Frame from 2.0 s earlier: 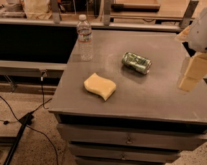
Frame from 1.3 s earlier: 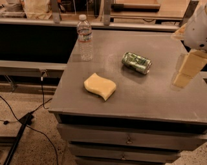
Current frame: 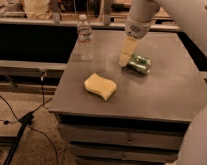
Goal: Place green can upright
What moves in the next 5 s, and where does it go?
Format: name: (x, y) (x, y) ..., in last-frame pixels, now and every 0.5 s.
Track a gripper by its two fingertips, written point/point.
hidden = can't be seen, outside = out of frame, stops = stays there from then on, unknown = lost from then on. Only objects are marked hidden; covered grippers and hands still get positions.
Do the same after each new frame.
green can: (136, 63) (136, 63) (136, 63) (136, 63) (138, 62) (140, 60) (142, 59) (147, 46) (150, 42) (151, 42) (149, 45)
robot gripper: (122, 65)/(129, 52) (119, 67)/(126, 53) (119, 69)/(126, 54) (121, 72)/(129, 56) (124, 71)/(131, 57) (126, 68)/(133, 56) (129, 65)/(135, 56) (133, 50)/(137, 41) (137, 44)/(140, 34) (140, 43)/(142, 31) (138, 45)/(140, 34)

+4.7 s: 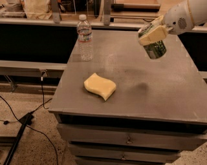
green can: (152, 42) (148, 46) (143, 47) (141, 46) (144, 46) (149, 44) (152, 44) (153, 45) (153, 50) (154, 55) (156, 57)
robot gripper: (140, 43)/(142, 31) (138, 46)/(139, 35) (135, 44)/(136, 34) (134, 41)/(137, 32) (137, 42)/(140, 32) (143, 41)/(144, 29) (145, 42)/(147, 29) (147, 44)/(148, 30) (147, 50)/(149, 36) (149, 54)/(150, 41) (150, 56)/(152, 42)

